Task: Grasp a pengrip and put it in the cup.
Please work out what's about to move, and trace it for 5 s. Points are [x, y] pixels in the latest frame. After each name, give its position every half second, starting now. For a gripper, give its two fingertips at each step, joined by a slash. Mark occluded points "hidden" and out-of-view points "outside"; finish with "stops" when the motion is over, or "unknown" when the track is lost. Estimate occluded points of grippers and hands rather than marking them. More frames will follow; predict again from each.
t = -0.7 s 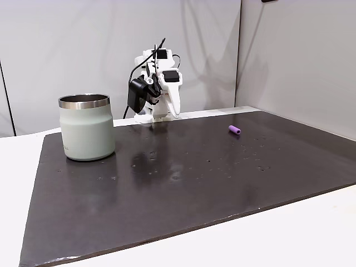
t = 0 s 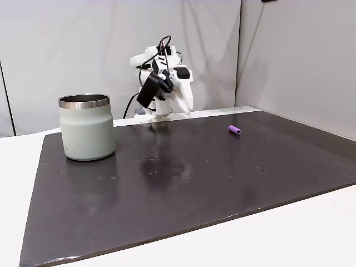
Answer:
purple pen grip: [234, 130] [234, 130] [234, 130] [234, 130] [234, 130] [234, 130] [233, 128] [229, 126] [207, 105] [172, 72] [133, 51]
white robot gripper: [188, 113]/[191, 110] [202, 106]/[207, 102] [215, 98]/[223, 94] [226, 94]/[239, 89] [224, 106]/[247, 100] [218, 122]/[241, 121] [220, 130]/[237, 131] [222, 128]/[233, 128] [203, 107]/[211, 107] [169, 72]/[175, 73] [133, 51]/[136, 51]

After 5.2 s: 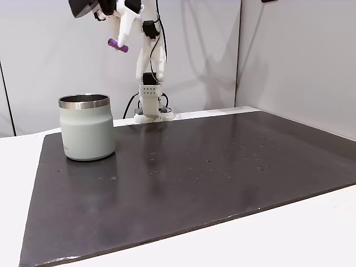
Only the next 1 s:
purple pen grip: [118, 46] [80, 41] [78, 64]
white robot gripper: [118, 45]/[120, 46] [83, 41]/[80, 42] [80, 64]/[78, 65]

